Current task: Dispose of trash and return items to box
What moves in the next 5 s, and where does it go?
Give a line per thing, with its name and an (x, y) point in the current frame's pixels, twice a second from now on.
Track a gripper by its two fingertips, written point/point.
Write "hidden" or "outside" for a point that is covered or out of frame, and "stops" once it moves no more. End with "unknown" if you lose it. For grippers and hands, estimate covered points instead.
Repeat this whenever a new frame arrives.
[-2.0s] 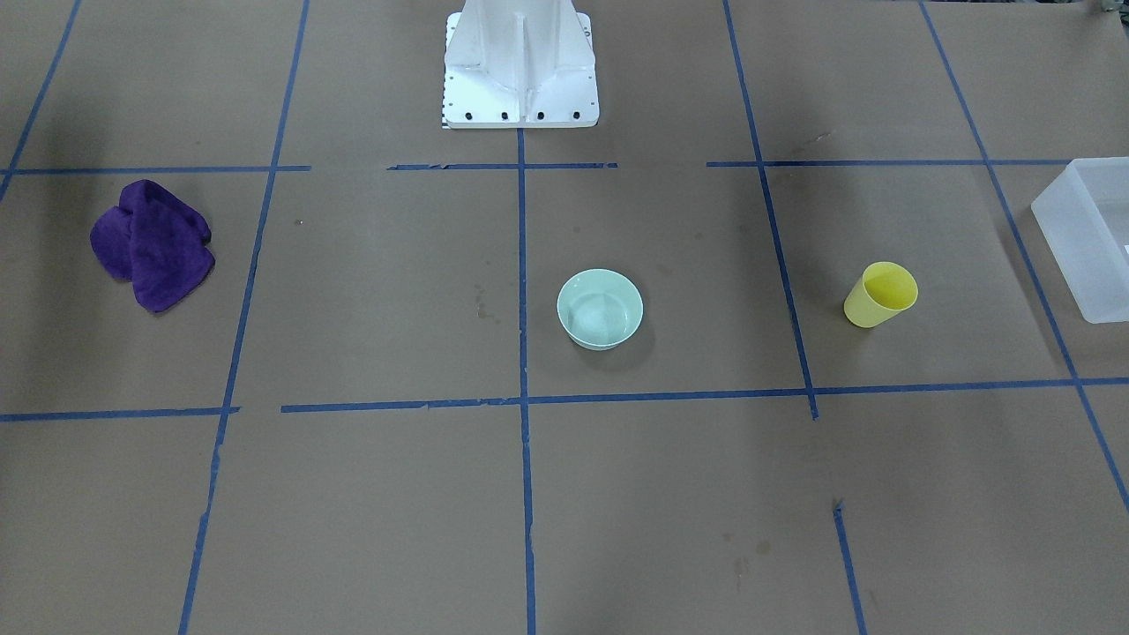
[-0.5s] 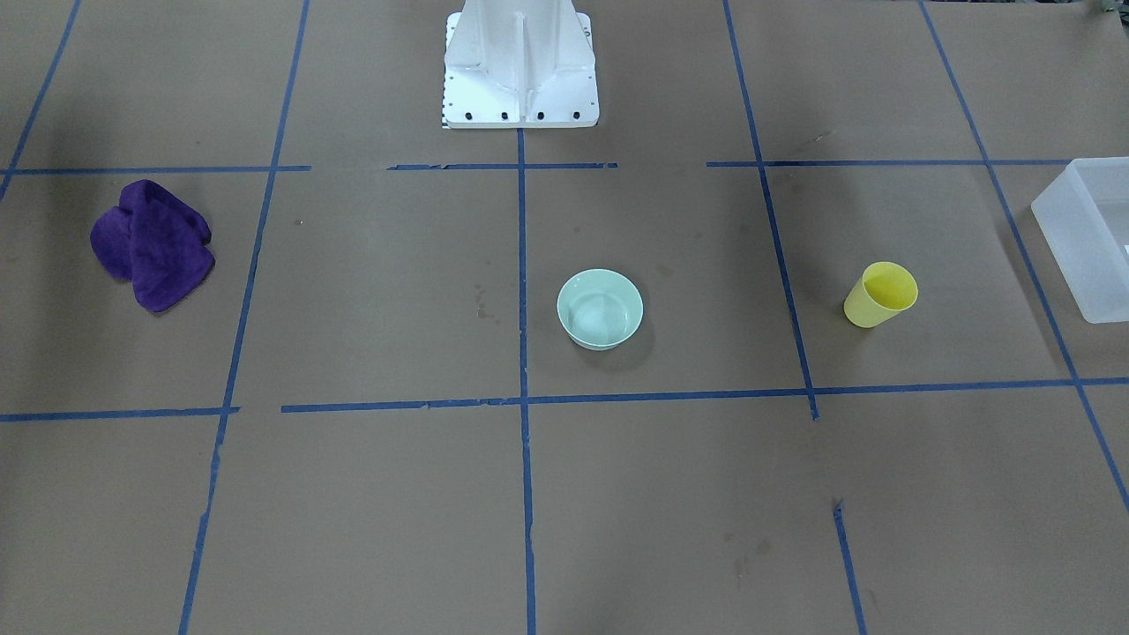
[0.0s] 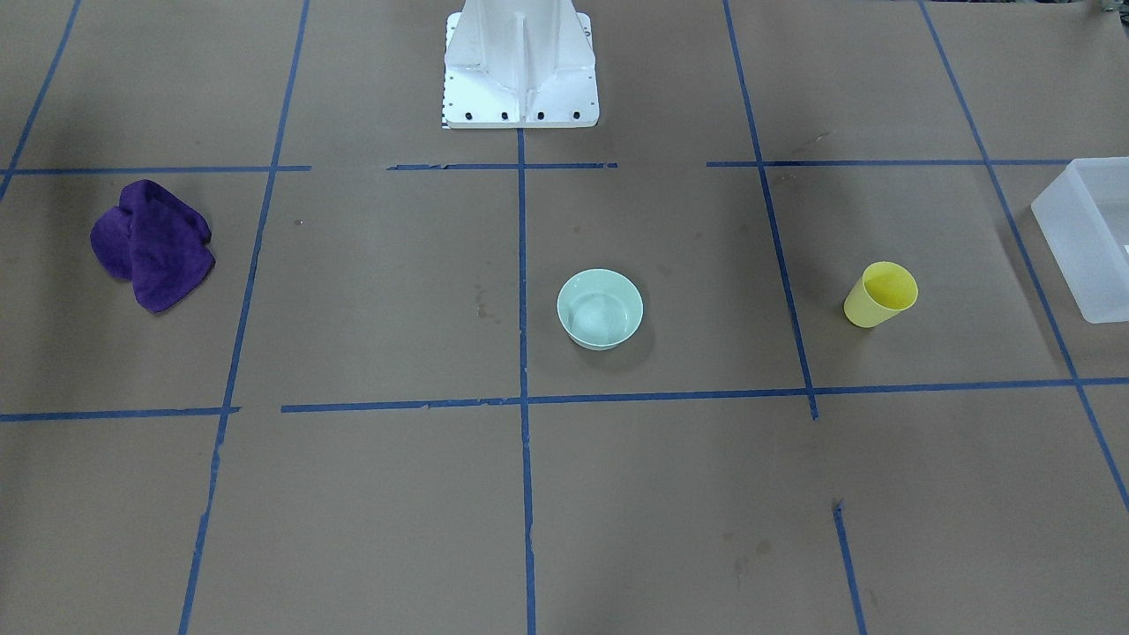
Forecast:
yellow cup: (880, 295) (880, 295) (880, 295) (880, 295) (880, 295) (880, 295) (897, 286) (927, 270) hidden hidden hidden
robot's left gripper: outside outside/(1085, 223) (1021, 264)/(959, 248) (961, 288)/(901, 283) (950, 292)/(892, 288) (928, 294)/(876, 290) (899, 296)/(889, 295) (911, 279)/(908, 279) (1089, 253)/(1087, 253) outside outside

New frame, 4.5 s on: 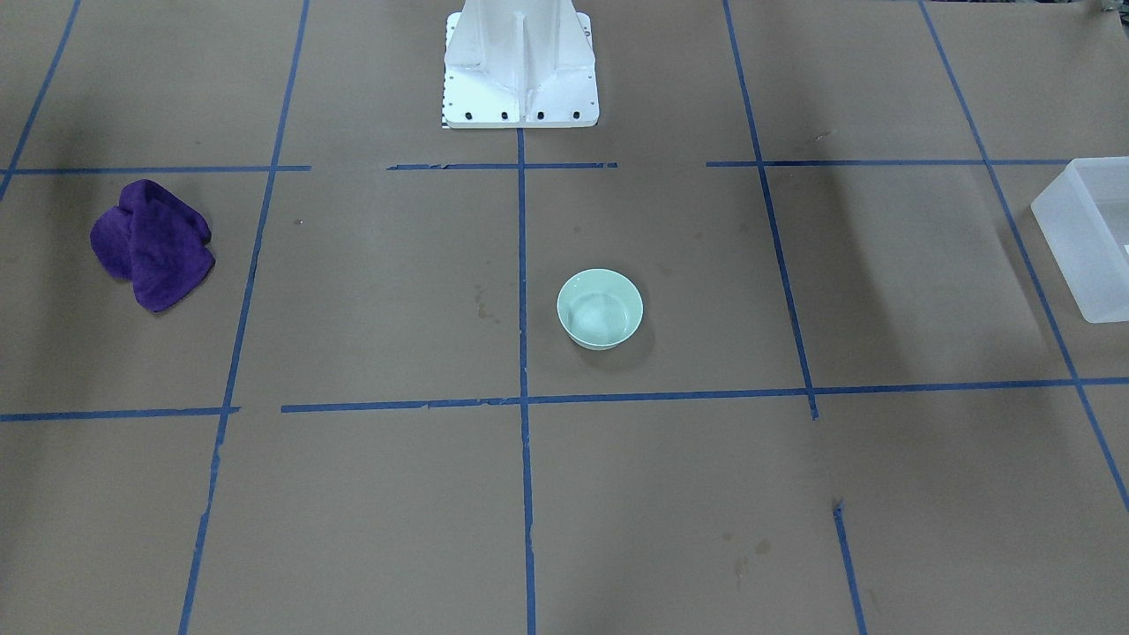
purple cloth: (153, 243) (153, 243) (153, 243) (153, 243) (153, 243) (153, 243) (153, 243) (153, 243) (116, 237) (75, 230) (44, 224)
robot's left gripper: outside outside outside outside outside outside outside outside (1112, 266)/(1053, 260) (963, 271)/(910, 268) (755, 253)/(707, 254)
robot's right gripper: outside outside outside outside outside (8, 199)/outside (111, 201)/(52, 213) (160, 202)/(102, 208) (158, 209)/(128, 211) (118, 193)/(115, 194) outside

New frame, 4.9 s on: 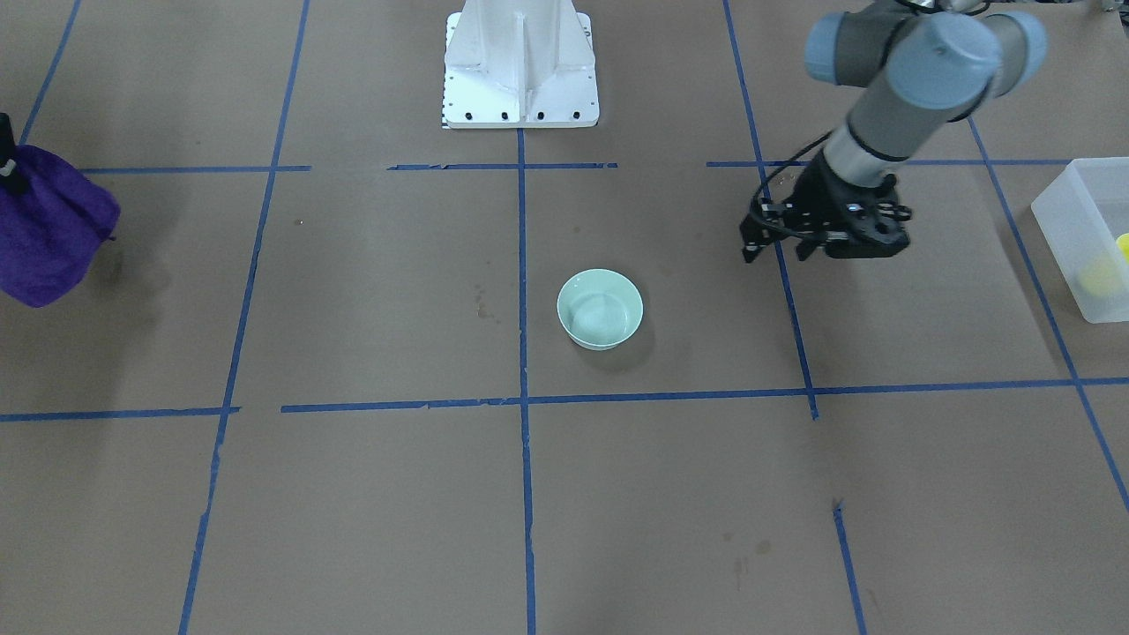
robot's left gripper: (799, 257)/(751, 257) (683, 255)/(633, 259) (670, 272)/(621, 278) (656, 283)/(610, 289) (647, 291)/(610, 296) (625, 297)/(622, 297) (626, 296)/(624, 296) (712, 288)/(709, 288) (925, 268)/(922, 268) outside outside
robot's right gripper: (19, 180)/(16, 180) outside outside outside outside outside outside outside outside outside outside

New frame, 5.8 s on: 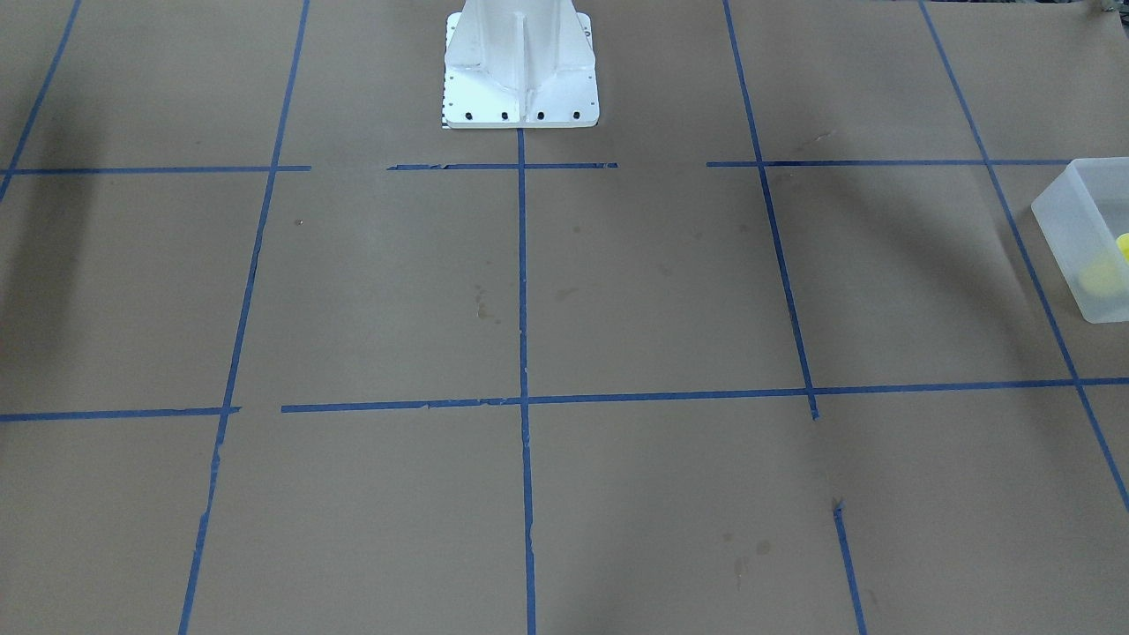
robot's left gripper: outside outside outside outside outside/(1119, 217) outside outside outside stops

